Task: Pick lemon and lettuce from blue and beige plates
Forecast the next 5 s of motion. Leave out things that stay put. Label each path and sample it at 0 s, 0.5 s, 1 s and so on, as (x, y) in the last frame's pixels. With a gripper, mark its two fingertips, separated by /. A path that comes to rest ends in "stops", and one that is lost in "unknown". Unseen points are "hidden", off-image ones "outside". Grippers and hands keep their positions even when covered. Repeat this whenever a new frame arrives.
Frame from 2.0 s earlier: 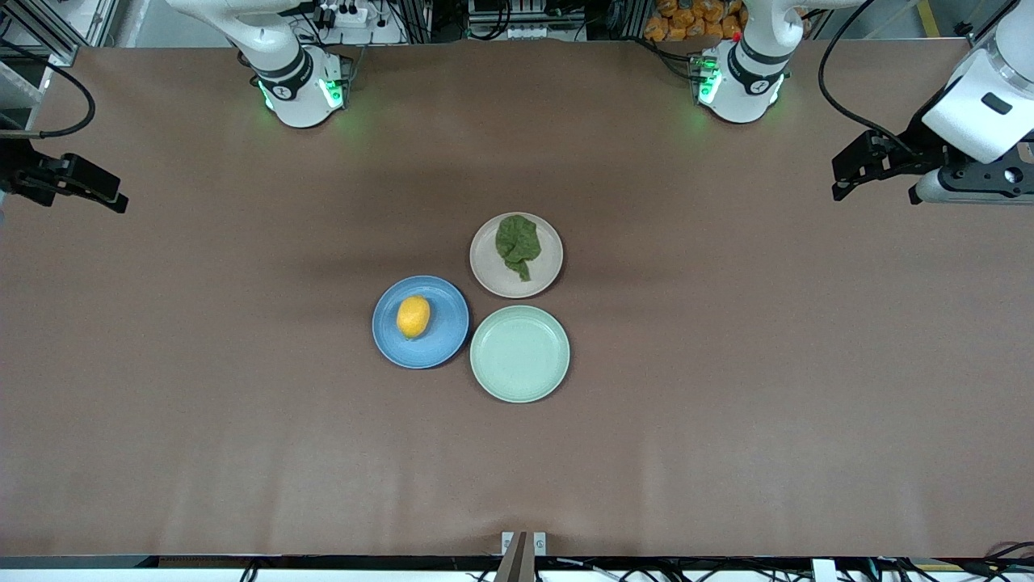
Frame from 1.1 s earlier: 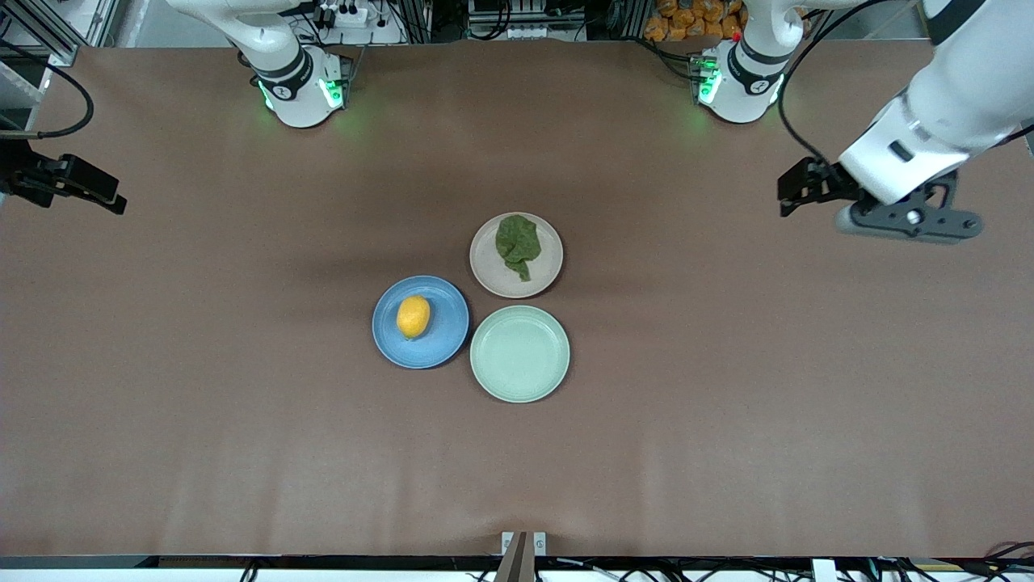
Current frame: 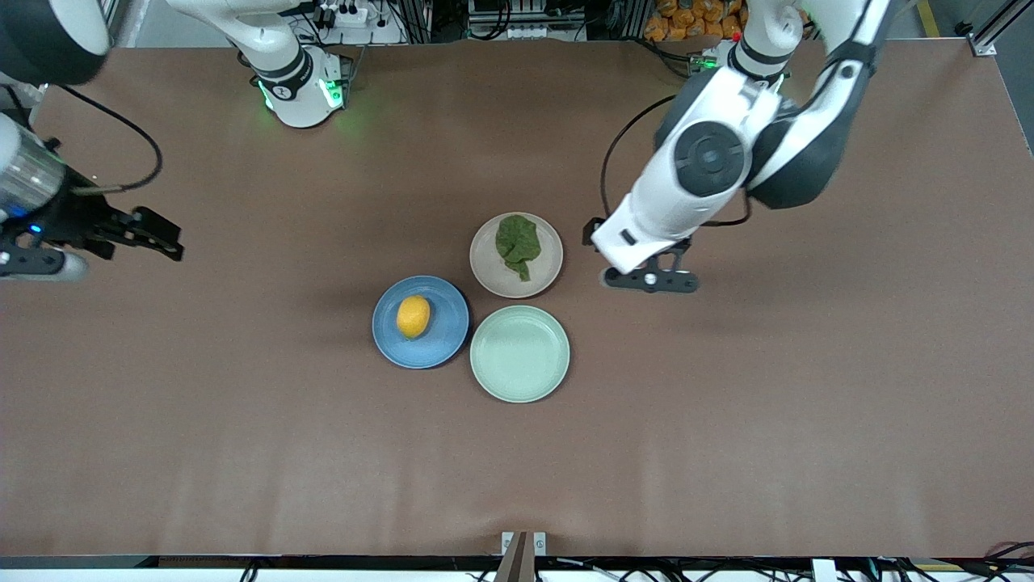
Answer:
yellow lemon: (414, 317) (414, 317) (414, 317) (414, 317) (414, 317) (414, 317) (414, 317) (414, 317) (409, 317) (400, 319) (391, 320)
green lettuce leaf: (517, 244) (517, 244) (517, 244) (517, 244) (517, 244) (517, 244) (517, 244) (518, 254) (552, 282) (620, 317) (688, 353)
robot's left gripper: (599, 248)/(652, 252) (551, 246)/(596, 254) (523, 250)/(564, 254) (509, 246)/(549, 251) (498, 241)/(537, 245) (501, 244)/(525, 244) (510, 245)/(512, 245) (503, 252)/(505, 252) (540, 284)/(542, 283) (614, 332)/(616, 331) (698, 364)/(700, 364)
robot's right gripper: (115, 253)/(178, 254) (235, 283)/(290, 287) (314, 302)/(362, 307) (351, 318)/(396, 326) (375, 317)/(418, 326) (387, 314)/(429, 324) (392, 315)/(432, 324) (391, 315)/(431, 325) (398, 318)/(433, 327) (404, 320)/(429, 326) (395, 325)/(420, 331)

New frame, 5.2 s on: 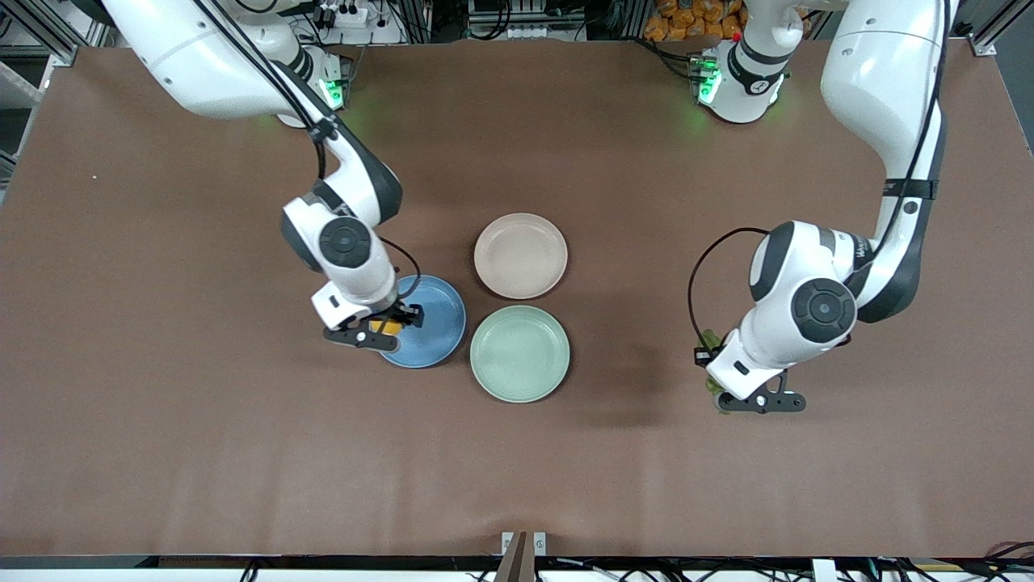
yellow lemon: (388, 320) (304, 313) (254, 308) (211, 294) (222, 299) (236, 304) (243, 308) (251, 312) stops
green lettuce leaf: (716, 367) (715, 384) (709, 394) stops
robot's left gripper: (716, 368)/(718, 368) (714, 373)/(730, 374) (704, 363)/(752, 365) (715, 335)/(763, 337) (727, 289)/(775, 289) (730, 262)/(779, 261) (743, 274)/(796, 274) (763, 265)/(821, 265) (784, 234)/(848, 233) (796, 218)/(864, 217) (802, 203)/(872, 203)
robot's right gripper: (376, 320)/(403, 324) (293, 310)/(324, 312) (245, 305)/(276, 305) (210, 292)/(239, 292) (222, 297)/(248, 298) (234, 306)/(259, 308) (244, 314)/(269, 316) (247, 316)/(275, 318) (236, 317)/(275, 318) (211, 319)/(256, 319) (179, 309)/(230, 308)

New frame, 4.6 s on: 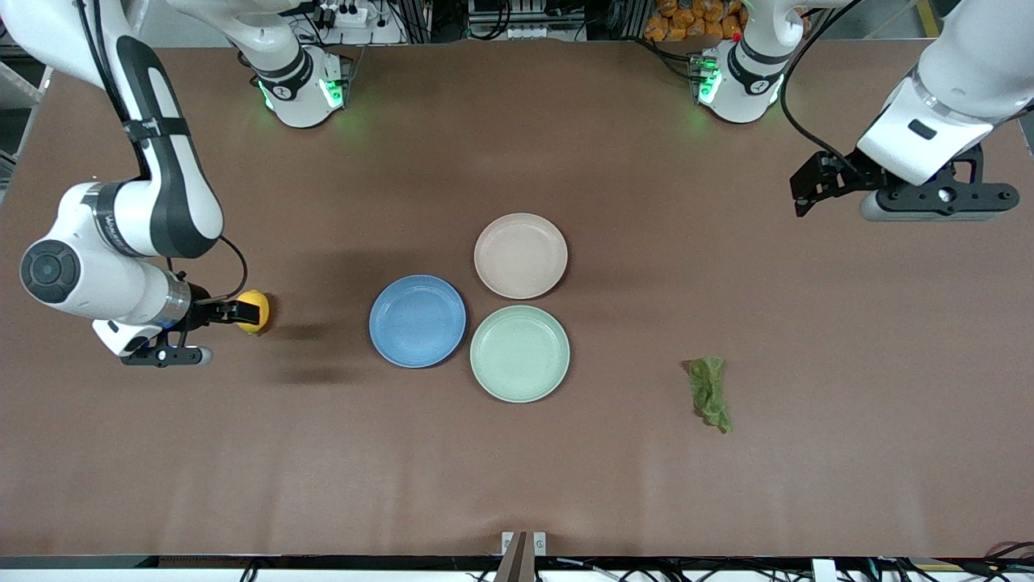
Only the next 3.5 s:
robot's right gripper: (209, 320)/(255, 319) (165, 307)/(218, 306) (122, 269)/(179, 268) (91, 236)/(152, 237) (60, 226)/(125, 226) (57, 230)/(122, 231) (67, 227)/(131, 227) (79, 220)/(141, 222)

